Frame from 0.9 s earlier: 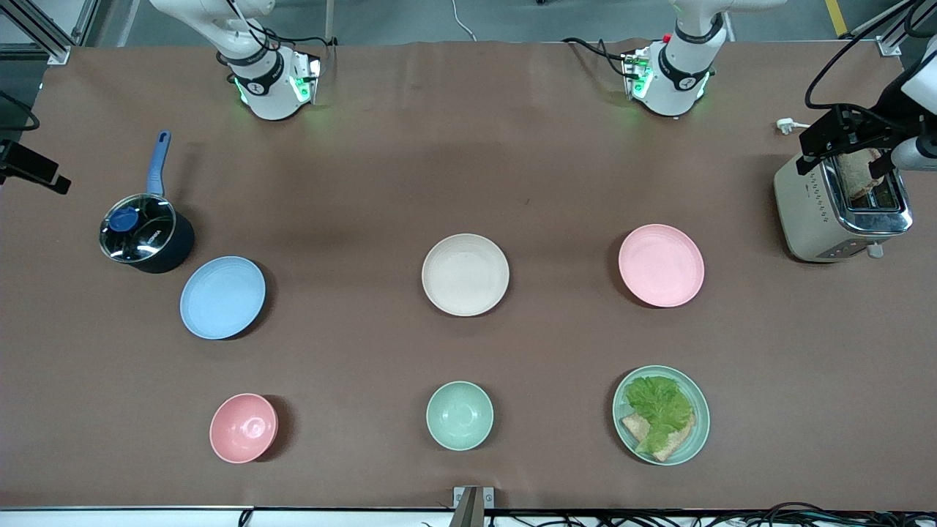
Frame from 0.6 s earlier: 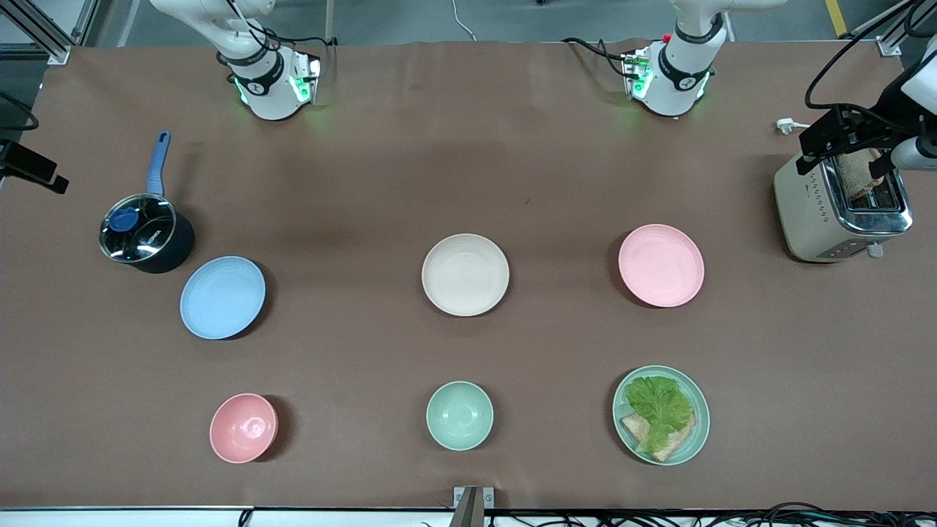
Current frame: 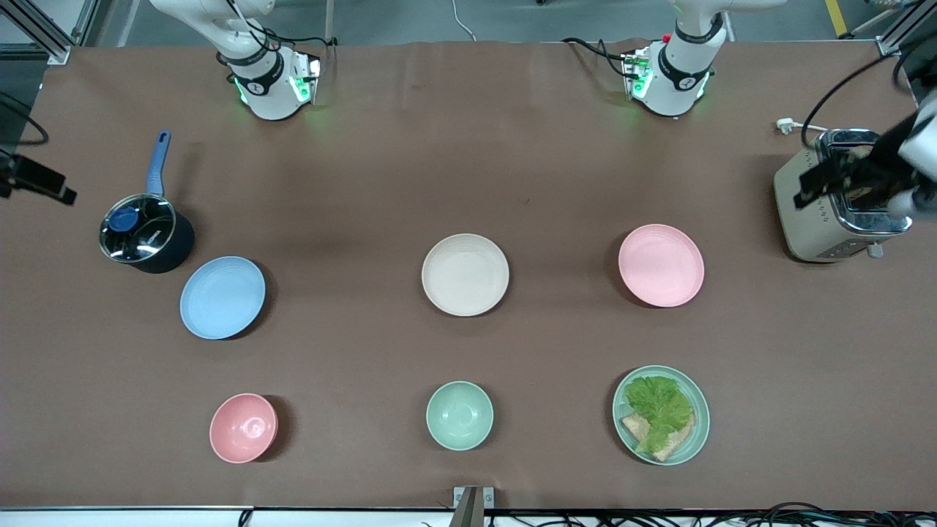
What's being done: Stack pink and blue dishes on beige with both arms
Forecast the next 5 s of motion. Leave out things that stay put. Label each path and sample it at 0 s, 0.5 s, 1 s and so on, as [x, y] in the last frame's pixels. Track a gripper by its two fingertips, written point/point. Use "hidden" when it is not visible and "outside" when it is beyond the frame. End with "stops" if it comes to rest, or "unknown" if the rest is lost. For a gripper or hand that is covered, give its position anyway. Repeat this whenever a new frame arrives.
pink plate: [660, 265] [660, 265] [660, 265] [658, 265] [655, 268] [602, 264] [502, 263] [473, 267] stops
blue plate: [223, 297] [223, 297] [223, 297] [223, 297] [227, 297] [225, 297] [228, 295] [304, 288] [383, 282] [443, 267] [457, 268]
robot's left gripper: [799, 204]/[856, 206] [724, 262]/[766, 269] [691, 274]/[723, 279] [683, 271]/[702, 274] [690, 273]/[694, 274] [654, 270]/[656, 270] [533, 259]/[536, 259] [505, 265]/[510, 264] [505, 270]/[536, 269] [642, 269]/[688, 272] [747, 224]/[806, 227]
robot's right gripper: [14, 193]/[72, 199] [99, 292]/[142, 288] [156, 303]/[185, 296] [174, 302]/[200, 297] [193, 298]/[207, 295] [194, 300]/[196, 299] [183, 292]/[184, 292] [263, 281]/[265, 281] [343, 275]/[345, 276] [404, 259]/[406, 259] [420, 259]/[423, 259]

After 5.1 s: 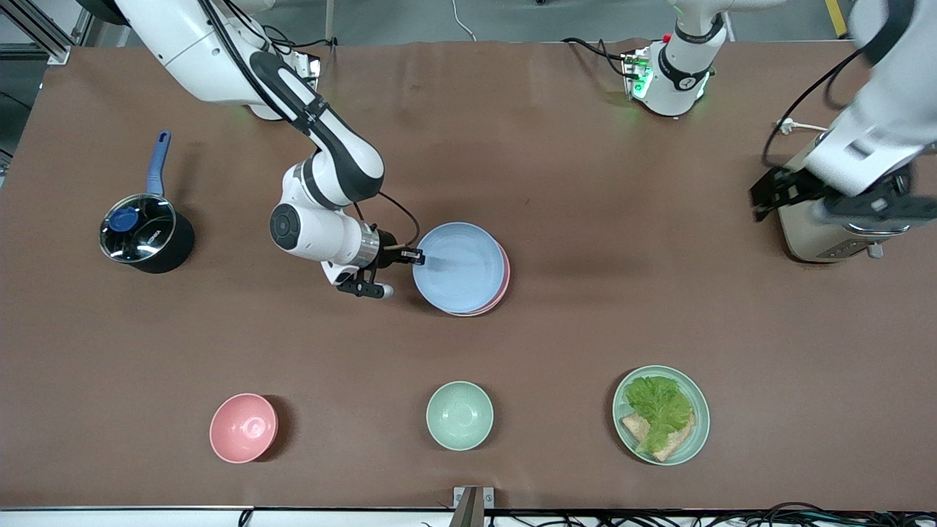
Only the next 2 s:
robot's left gripper: [759, 218]/[820, 220] [833, 158]/[904, 159] [854, 143]/[925, 143] [859, 152]/[929, 152] [859, 156]/[930, 156]
robot's right gripper: [420, 259]/[422, 259] [406, 263]/[426, 265] [264, 269]/[307, 276] [99, 231]/[149, 248] [6, 170]/[63, 182]

